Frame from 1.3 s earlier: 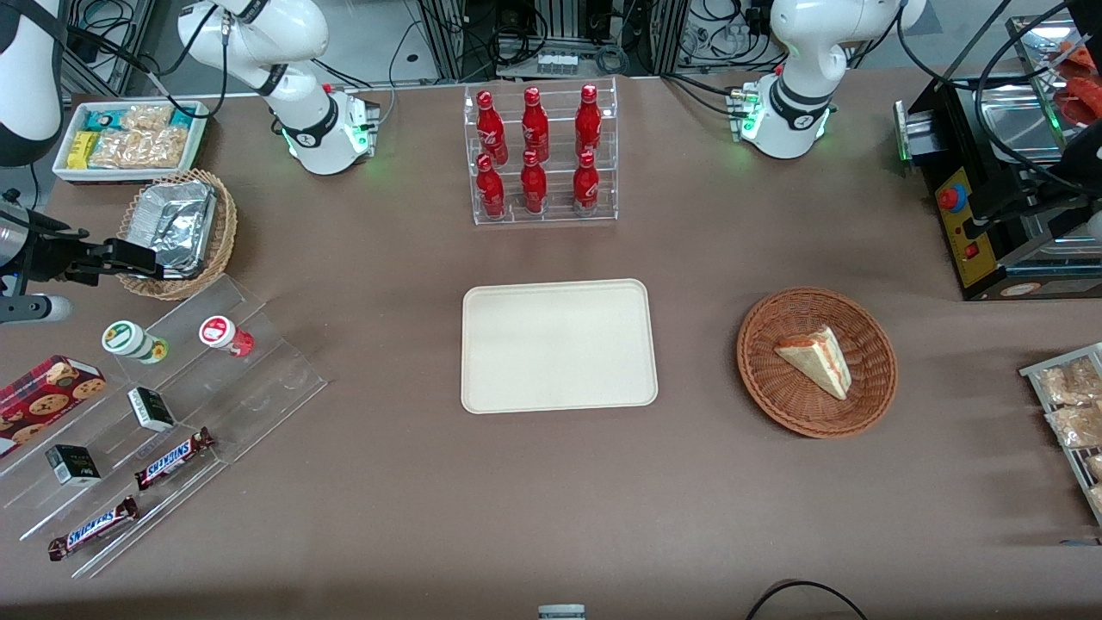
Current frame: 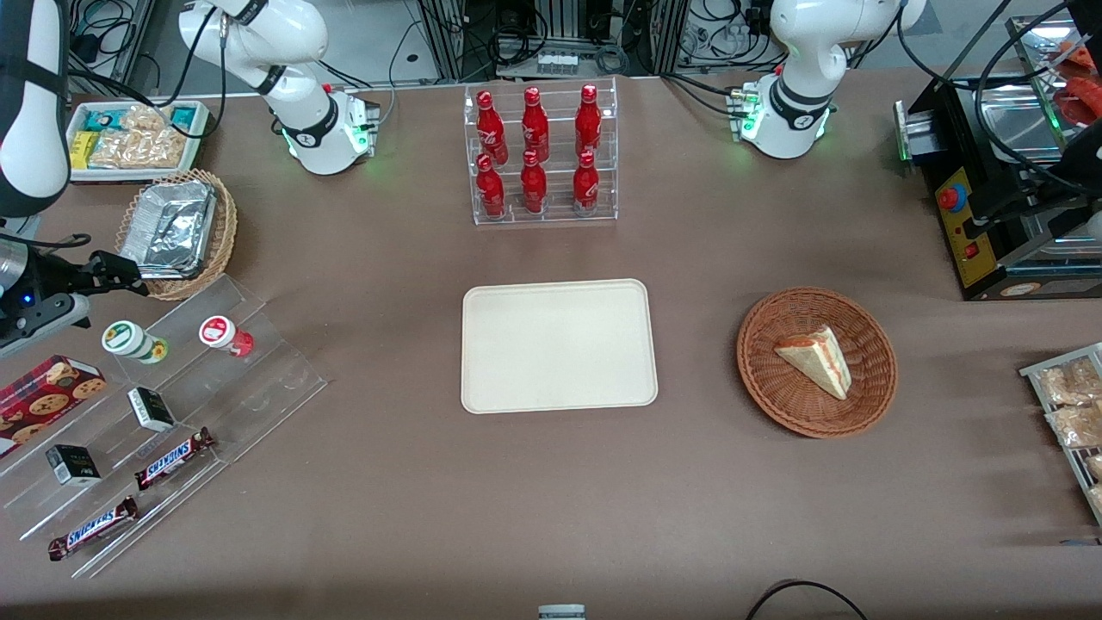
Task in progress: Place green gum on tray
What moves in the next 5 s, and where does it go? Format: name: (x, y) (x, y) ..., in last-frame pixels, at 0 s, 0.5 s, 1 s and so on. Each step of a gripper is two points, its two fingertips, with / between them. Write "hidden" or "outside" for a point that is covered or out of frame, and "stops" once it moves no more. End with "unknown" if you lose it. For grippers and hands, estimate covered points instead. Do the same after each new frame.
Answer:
green gum bottle with white lid: (134, 341) (134, 341) (134, 341) (134, 341) (134, 341) (135, 338) (149, 324) (200, 313) hidden hidden hidden
gripper: (91, 321)/(145, 292) (78, 341)/(127, 302) (75, 349)/(122, 309) (94, 354)/(138, 315) (112, 356)/(149, 324) (120, 352)/(146, 328) (126, 334)/(153, 309) (198, 322)/(227, 299) (303, 308)/(334, 292) (391, 307)/(423, 298) (460, 306)/(492, 302)

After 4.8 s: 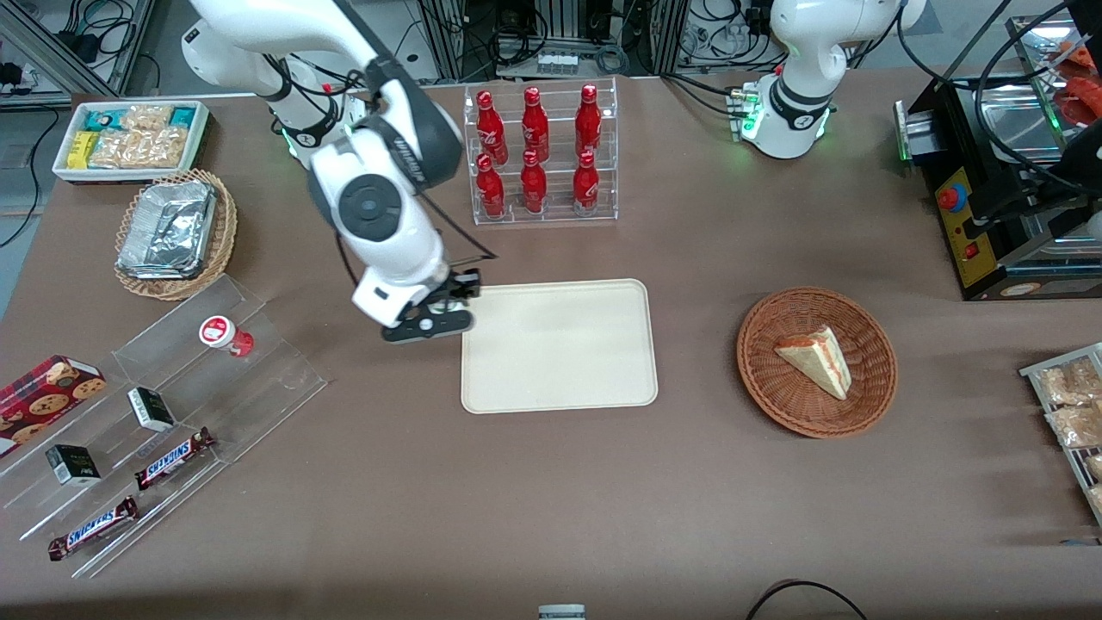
gripper: (434, 308)/(466, 302) (489, 305)/(520, 302) (524, 307)/(553, 306) (533, 329)/(562, 328) (534, 342)/(562, 343) (532, 343)/(560, 344) (523, 344)/(569, 344) (519, 348)/(566, 346) (475, 339)/(526, 334) (393, 331)/(449, 321) (271, 326)/(330, 318)

